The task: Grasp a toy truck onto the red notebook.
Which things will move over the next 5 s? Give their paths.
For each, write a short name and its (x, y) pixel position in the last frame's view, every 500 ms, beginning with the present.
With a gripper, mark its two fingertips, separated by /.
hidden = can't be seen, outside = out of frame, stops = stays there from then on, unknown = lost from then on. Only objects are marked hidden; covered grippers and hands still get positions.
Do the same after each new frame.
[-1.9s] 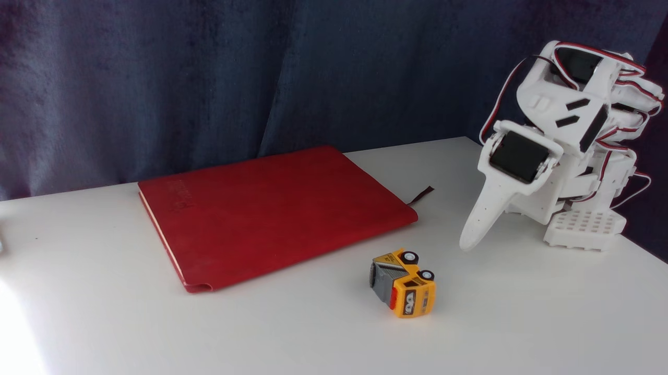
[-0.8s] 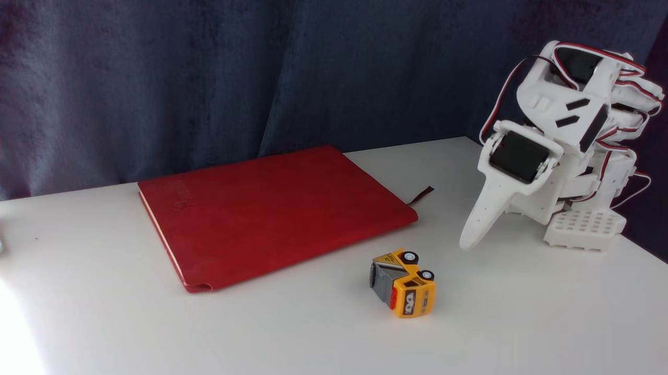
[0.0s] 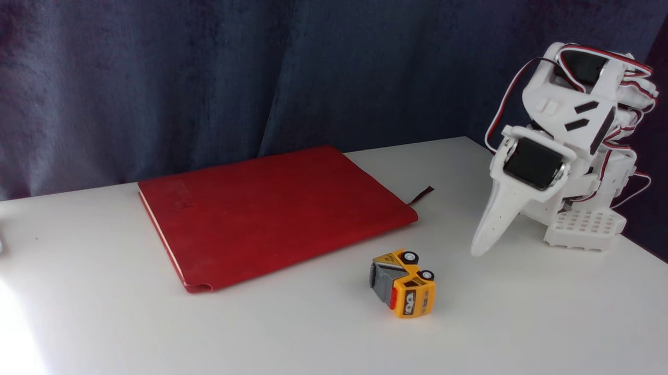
yellow toy truck: (403, 283) (403, 283) (403, 283) (403, 283) (403, 283) (403, 283) (403, 283) (416, 279) (423, 239) (388, 202) (328, 173)
gripper: (473, 252)/(473, 252) (543, 287)/(543, 287) (441, 211)/(439, 206) (467, 203)/(454, 211) (445, 244)/(418, 273) (409, 241)/(364, 241) (423, 281)/(377, 292) (425, 287)/(406, 292) (435, 281)/(422, 286) (388, 166)/(376, 166) (332, 184)/(319, 186)

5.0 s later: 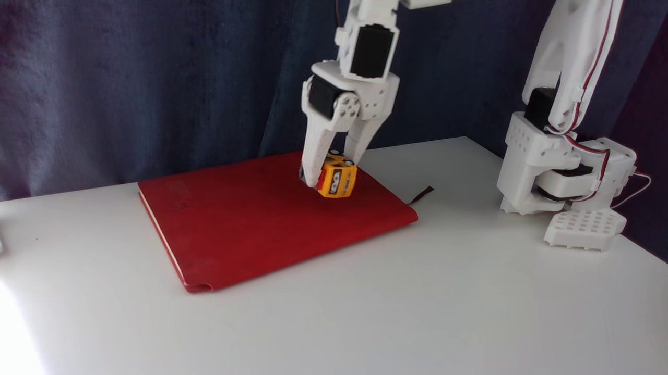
yellow toy truck: (328, 173) (320, 183) stops
gripper: (332, 184)/(319, 186) (324, 189)/(293, 196) (377, 167)/(353, 171) (449, 223)/(445, 221) (456, 236)/(454, 232) (425, 226)/(420, 221) (422, 220)/(422, 220) stops

